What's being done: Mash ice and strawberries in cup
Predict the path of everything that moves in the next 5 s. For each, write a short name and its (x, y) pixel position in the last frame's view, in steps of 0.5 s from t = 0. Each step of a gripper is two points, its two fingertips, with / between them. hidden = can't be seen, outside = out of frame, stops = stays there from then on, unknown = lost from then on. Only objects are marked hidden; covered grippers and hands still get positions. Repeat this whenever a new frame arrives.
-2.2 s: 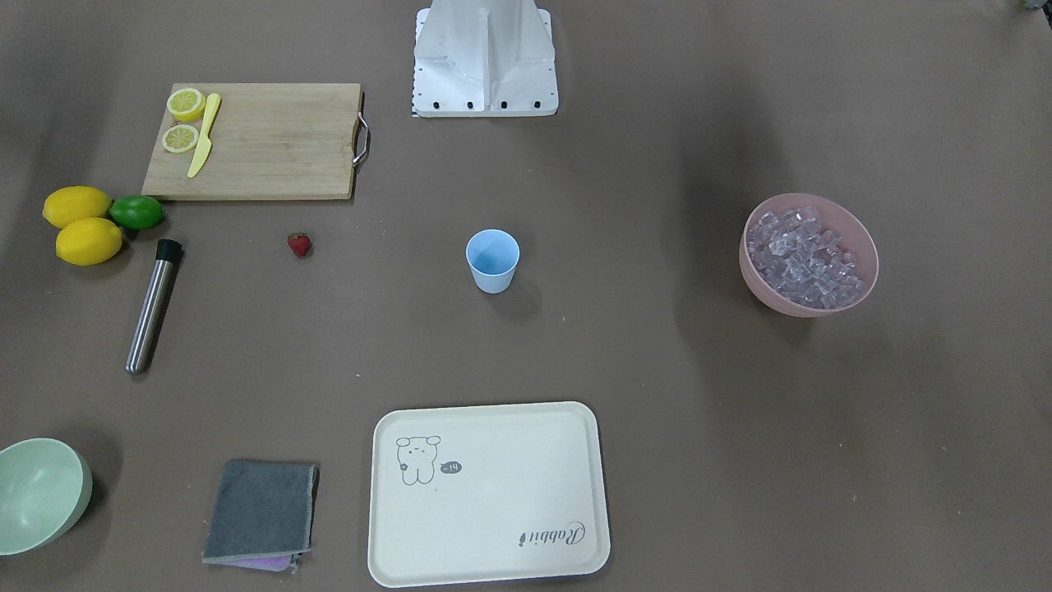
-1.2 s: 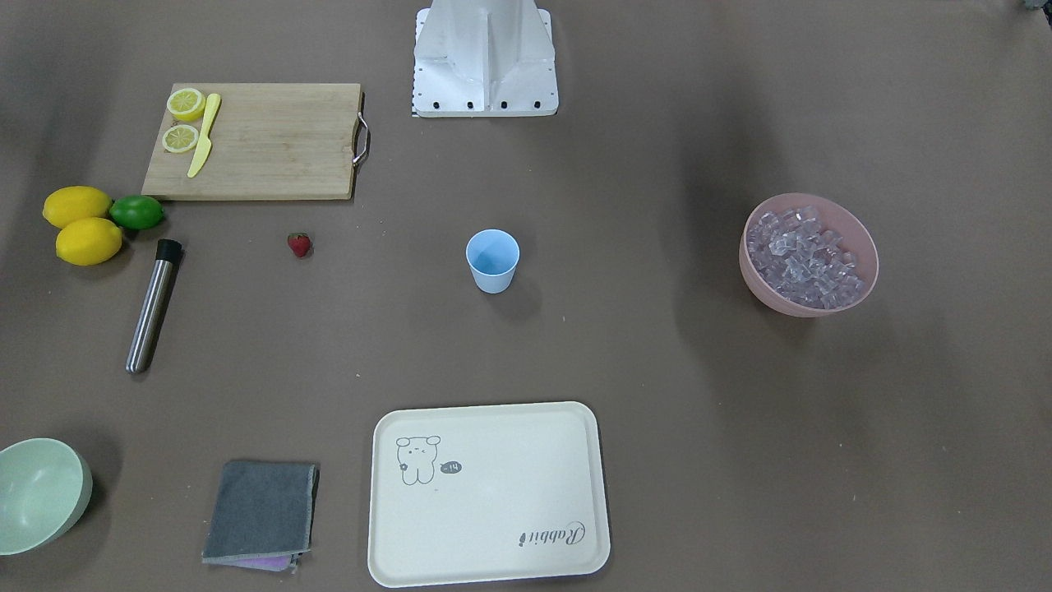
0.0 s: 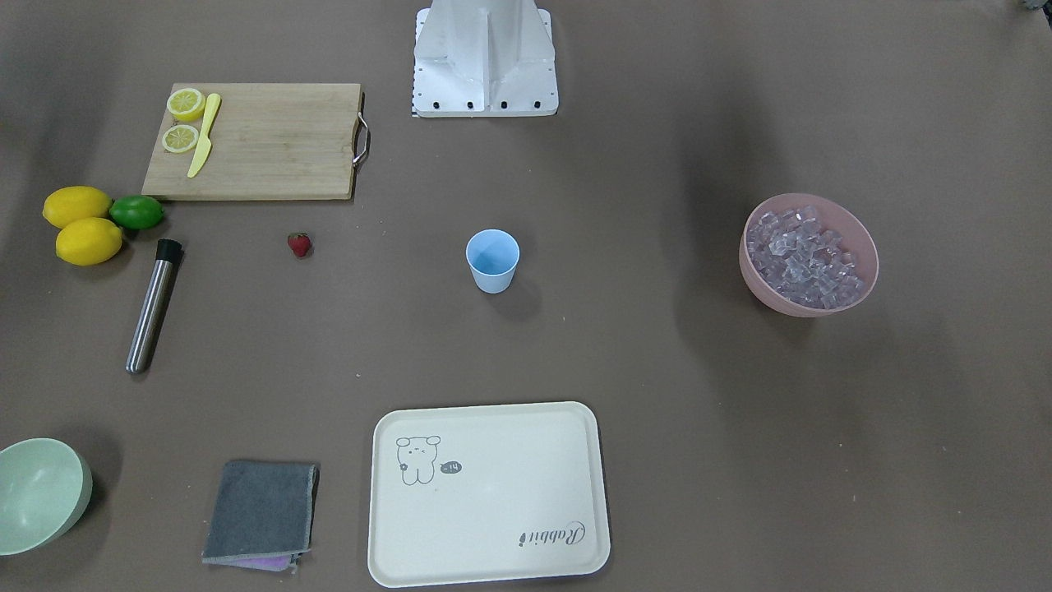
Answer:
robot's left gripper: outside outside outside outside/(1019, 174) (980, 206)/(917, 197) (893, 211)/(833, 205) (845, 213)/(789, 210) (831, 215)/(780, 211) stops

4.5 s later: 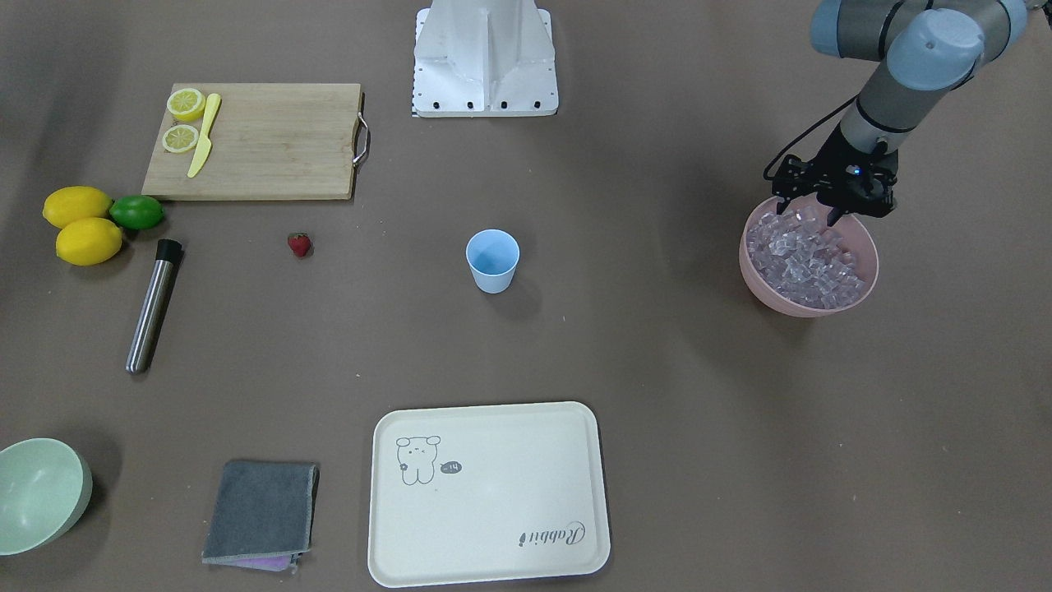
clear ice cube: (805, 217) (805, 217) (806, 217) (813, 212) (821, 208) (820, 206) (745, 222) (619, 244) (519, 281) (567, 393) (570, 390)
robot's left gripper: (828, 223)/(782, 212) (829, 219)/(784, 209) (826, 222)/(784, 213) (826, 225)/(785, 216) (823, 220)/(803, 217) (832, 210)/(811, 206) (745, 227)/(723, 225) (594, 234)/(572, 234) (524, 264)/(501, 265) (521, 260)/(478, 262) (545, 250)/(488, 252)

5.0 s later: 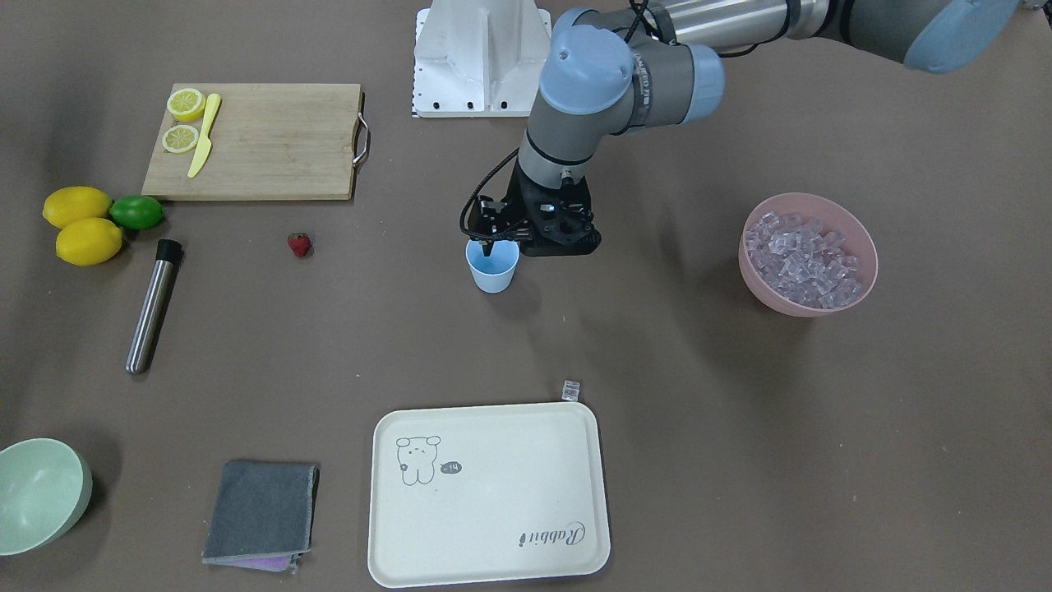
robot's left gripper: (546, 250)/(489, 252) (658, 239)/(599, 238) (789, 218)/(734, 225) (820, 217)/(778, 230) (810, 218)/(772, 233) (799, 220)/(763, 233) (790, 217)/(754, 231) (788, 224)/(751, 239) (773, 230)/(761, 236) (769, 226)/(769, 226) (772, 223)/(759, 228)

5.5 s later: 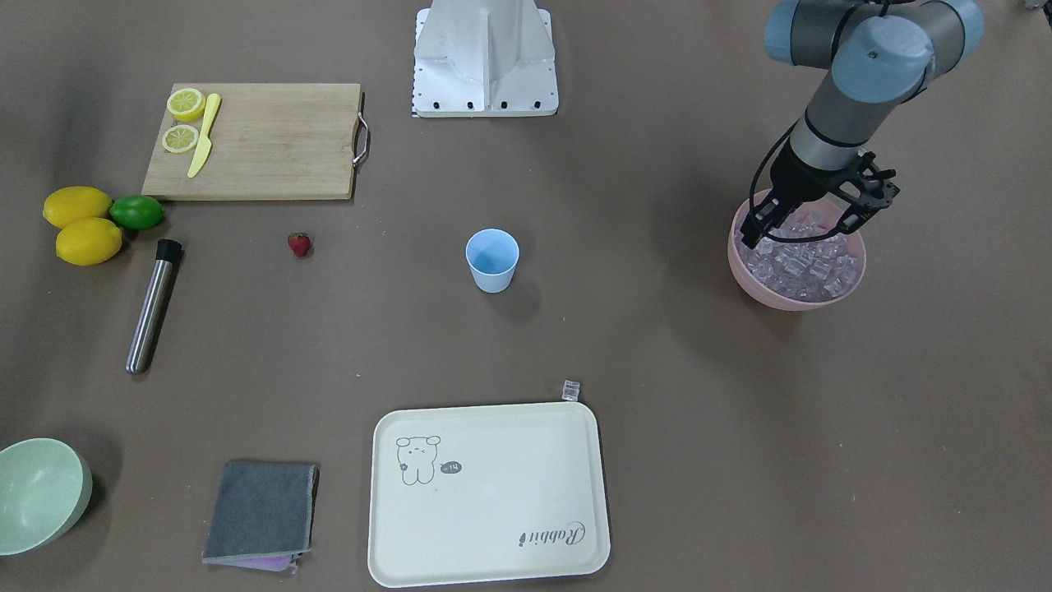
clear ice cube: (766, 245) (766, 245) (766, 245) (766, 245) (766, 245) (766, 245) (766, 246) (767, 248) (768, 247) (770, 244) (729, 233)
robot's left gripper: (772, 226)/(748, 245) (780, 244)/(761, 266) (784, 253)/(775, 279) (785, 247)/(782, 274) (772, 228)/(768, 258) (766, 225)/(763, 256) (762, 228)/(760, 259) (761, 227)/(759, 256) (763, 229)/(760, 255) (765, 235)/(763, 248) (767, 217)/(765, 231)

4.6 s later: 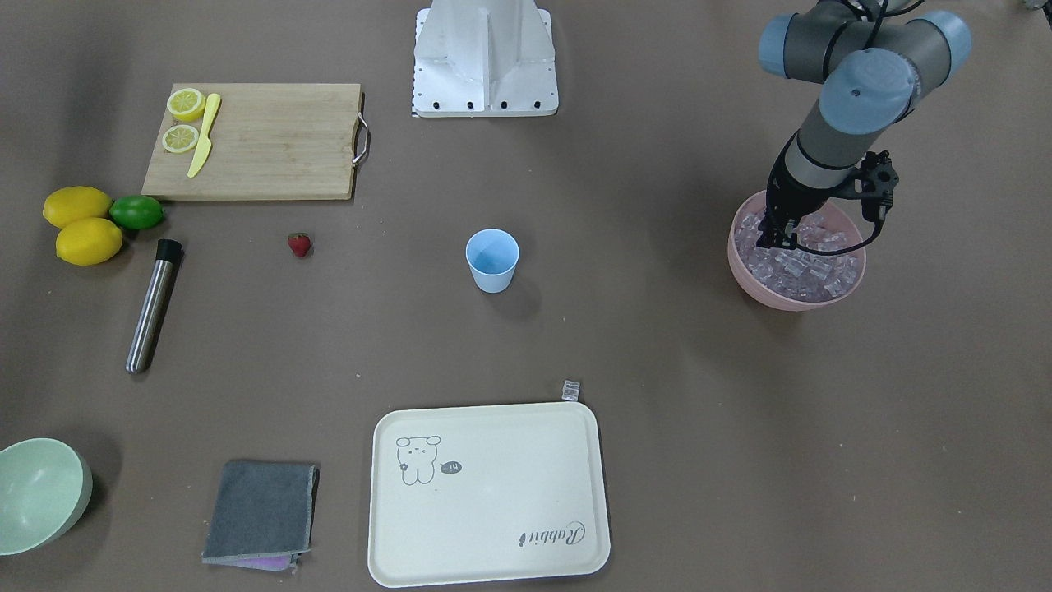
clear ice cube: (771, 242) (718, 230) (663, 221) (593, 225) (523, 229) (497, 244) (492, 264) stops
robot's left gripper: (765, 233)/(764, 246) (759, 215)/(758, 228) (658, 205)/(654, 219) (557, 193)/(549, 205) (519, 216)/(508, 226) (506, 229)/(495, 238) (509, 221)/(478, 243) (566, 220)/(516, 243) (686, 204)/(627, 220) (773, 205)/(711, 207) (814, 218)/(757, 220)

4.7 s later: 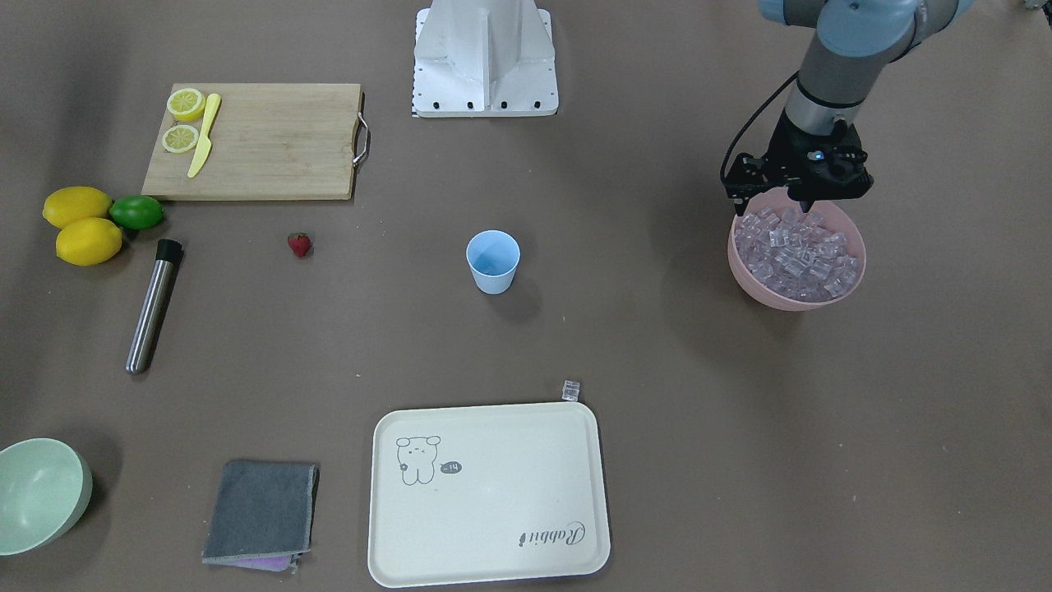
clear ice cube: (781, 238) (781, 238) (781, 238) (781, 240) (782, 241) (778, 238) (771, 232) (717, 232) (626, 237) (578, 238) (530, 239)
robot's left gripper: (799, 210)/(739, 213) (808, 226)/(754, 229) (806, 233)/(755, 241) (803, 233)/(757, 244) (801, 233)/(760, 245) (789, 235)/(765, 243) (782, 218)/(758, 226) (739, 224)/(713, 232) (624, 228)/(597, 236) (535, 234)/(507, 241) (514, 233)/(486, 239)

